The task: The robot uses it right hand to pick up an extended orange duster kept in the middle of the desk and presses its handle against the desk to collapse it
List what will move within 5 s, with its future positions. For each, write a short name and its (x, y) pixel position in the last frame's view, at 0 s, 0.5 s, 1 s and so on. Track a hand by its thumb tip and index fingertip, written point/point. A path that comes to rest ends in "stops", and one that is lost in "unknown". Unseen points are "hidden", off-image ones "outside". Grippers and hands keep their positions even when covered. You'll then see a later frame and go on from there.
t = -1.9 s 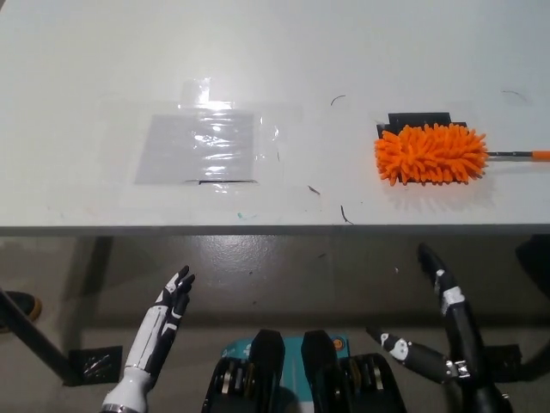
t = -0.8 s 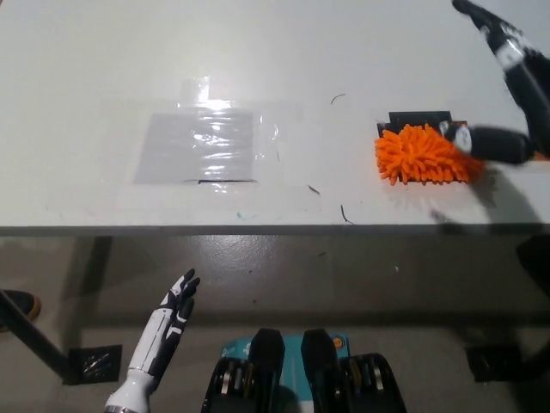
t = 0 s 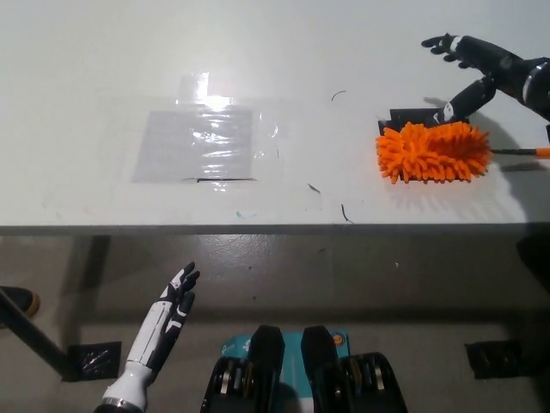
orange duster: (445, 153) (445, 153) (445, 153) (445, 153) (445, 150) (447, 135) (448, 117) (445, 28) hidden (455, 0) (443, 6)
left robot hand: (192, 293)/(193, 262) (192, 293)/(193, 262) (192, 289)/(192, 259) (191, 285)/(192, 255) (192, 280)/(193, 250) (193, 277)/(194, 247) (194, 268)/(194, 237) (193, 268)/(193, 237) (192, 273)/(192, 243) (191, 277)/(191, 247) (193, 283)/(190, 254)
right robot hand: (425, 124)/(422, 44) (401, 161)/(384, 90) (431, 173)/(401, 105) (435, 178)/(413, 111) (432, 176)/(423, 113) (428, 146)/(429, 98) (429, 122)/(433, 80) (422, 26)/(438, 0) (435, 10)/(460, 0) (432, 0)/(466, 0) (421, 0)/(466, 0)

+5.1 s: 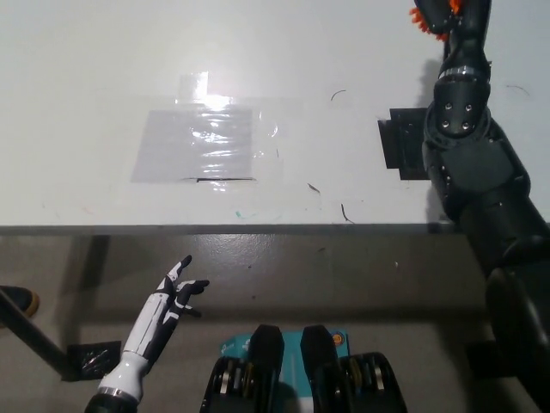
orange duster: (440, 7) (446, 9) (448, 8) (441, 37) (437, 72) (434, 105) (431, 126) (461, 46) (500, 1) (420, 6) (372, 66)
left robot hand: (193, 285)/(190, 256) (194, 286)/(193, 256) (191, 286)/(191, 256) (190, 288)/(191, 258) (189, 286)/(198, 264) (189, 286)/(204, 271) (190, 280)/(206, 267) (191, 276)/(207, 264) (191, 286)/(207, 273) (189, 306)/(206, 295) (191, 311)/(209, 302)
right robot hand: (419, 0)/(467, 0) (428, 0)/(477, 0) (430, 0)/(480, 0) (425, 9)/(475, 0) (421, 52)/(469, 42) (417, 92)/(463, 84) (415, 112)/(457, 107) (454, 38)/(498, 37) (496, 0)/(539, 0) (400, 1)/(438, 0) (351, 73)/(361, 35)

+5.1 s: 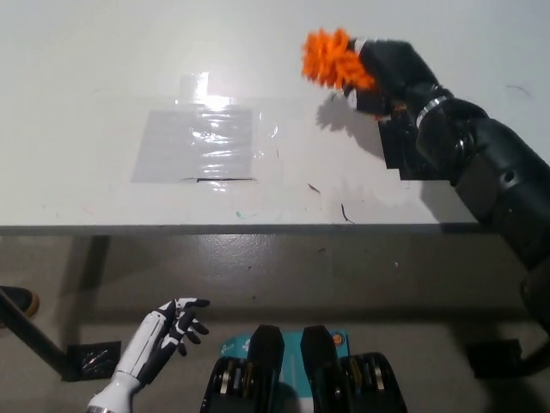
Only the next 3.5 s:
orange duster: (365, 81) (395, 53) (400, 97) (400, 102) stops
left robot hand: (192, 311)/(210, 303) (195, 296)/(211, 286) (195, 295)/(211, 285) (196, 294)/(211, 284) (197, 297)/(194, 262) (201, 296)/(197, 263) (205, 288)/(202, 258) (205, 277)/(203, 245)
right robot hand: (345, 90)/(349, 44) (376, 71)/(355, 26) (400, 118)/(376, 47) (374, 102)/(368, 34) (337, 53)/(365, 0) (358, 227)/(373, 137) (367, 356)/(394, 253) (398, 334)/(452, 245)

